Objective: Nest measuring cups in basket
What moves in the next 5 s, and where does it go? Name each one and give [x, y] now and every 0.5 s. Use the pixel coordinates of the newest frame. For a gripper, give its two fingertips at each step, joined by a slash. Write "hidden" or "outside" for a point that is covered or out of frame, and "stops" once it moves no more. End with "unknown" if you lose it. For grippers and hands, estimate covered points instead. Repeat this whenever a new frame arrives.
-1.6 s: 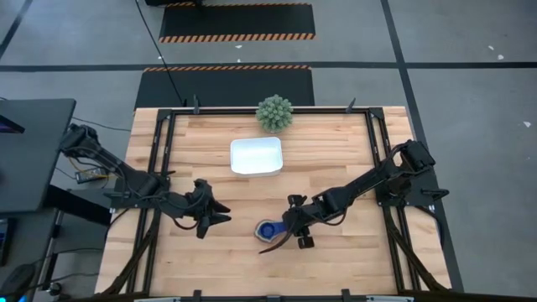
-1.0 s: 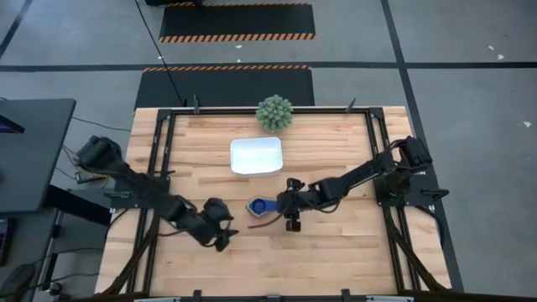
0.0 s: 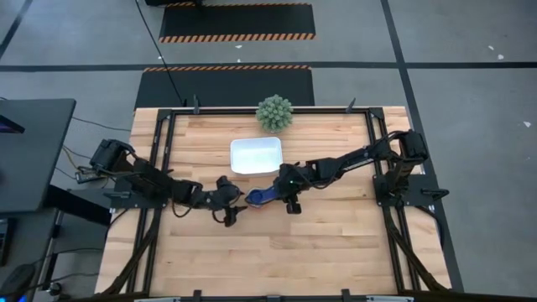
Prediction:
stack of nested measuring cups: [260, 198] [260, 198] [260, 198] [257, 185] [261, 164] [262, 152] [260, 152] [260, 153] [263, 154] [265, 154] [269, 157]
robot's left gripper: [245, 196]/[248, 209] [248, 201]/[250, 217] [251, 195]/[254, 210] [249, 183]/[253, 198] [249, 165]/[255, 179] [246, 148]/[253, 161] stops
robot's right gripper: [276, 200]/[275, 193] [274, 200]/[272, 193] [273, 200]/[273, 192] [271, 188]/[271, 180] [271, 169]/[272, 161] [271, 156]/[272, 149] [270, 160]/[271, 153] [265, 161]/[266, 155] [272, 159]/[273, 153] [280, 158]/[282, 151] [283, 161]/[285, 155]

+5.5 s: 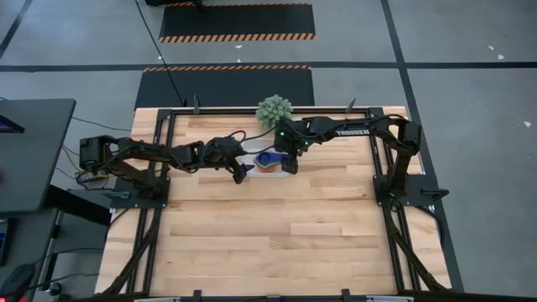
robot's left gripper: [248, 153]/[255, 166] [246, 151]/[251, 161] [235, 158]/[238, 165] [221, 155]/[223, 160] [215, 158]/[215, 159] [207, 154]/[207, 154] stops
robot's right gripper: [282, 165]/[285, 153] [280, 160]/[283, 147] [286, 159]/[291, 149] [304, 157]/[306, 150] [321, 159]/[320, 155] [328, 157]/[326, 153] [337, 156]/[335, 154] [339, 154]/[338, 152] [336, 158]/[336, 154] stops

